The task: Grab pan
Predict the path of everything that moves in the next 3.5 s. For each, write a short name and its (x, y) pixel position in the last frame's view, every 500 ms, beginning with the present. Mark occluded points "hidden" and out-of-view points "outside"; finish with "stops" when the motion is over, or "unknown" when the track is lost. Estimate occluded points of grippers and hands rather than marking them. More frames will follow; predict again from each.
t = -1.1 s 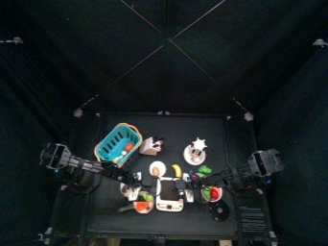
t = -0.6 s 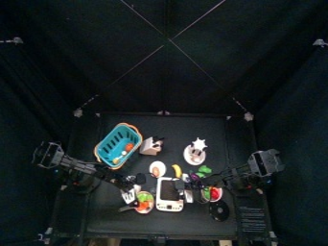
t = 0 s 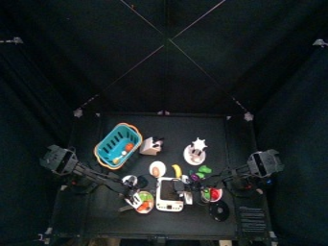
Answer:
small white bowl: (130, 183) (130, 183) (132, 184) (133, 183) (134, 182) (135, 180) stops

